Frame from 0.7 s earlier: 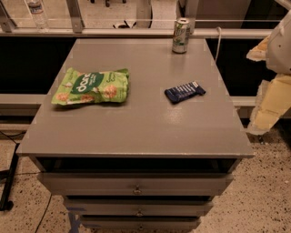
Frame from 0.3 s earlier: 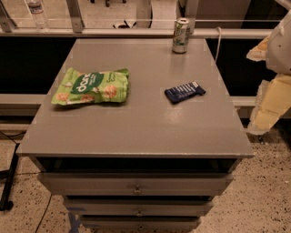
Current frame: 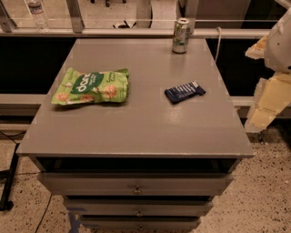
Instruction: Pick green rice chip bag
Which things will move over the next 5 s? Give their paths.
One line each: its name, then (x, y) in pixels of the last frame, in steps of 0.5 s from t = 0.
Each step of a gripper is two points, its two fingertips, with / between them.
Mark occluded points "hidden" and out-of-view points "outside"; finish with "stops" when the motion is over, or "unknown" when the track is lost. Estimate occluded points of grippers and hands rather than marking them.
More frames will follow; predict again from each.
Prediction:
robot gripper: (251, 129)/(247, 55) (218, 118)/(221, 50) (191, 109)/(200, 46) (168, 102)/(180, 44) (143, 96)/(157, 43) (126, 95)/(139, 46) (109, 94)/(122, 49) (95, 94)/(108, 54) (91, 96)/(103, 63) (90, 97)/(99, 74) (91, 96)/(97, 82)

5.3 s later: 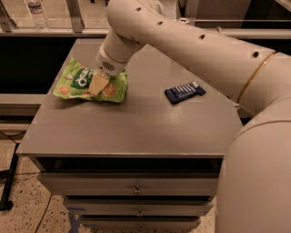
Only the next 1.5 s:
green rice chip bag: (91, 82) (93, 75) (97, 53) (96, 44)
robot gripper: (91, 95)/(96, 85) (93, 86)/(97, 77) (97, 62)/(101, 53) (96, 53)/(100, 44)

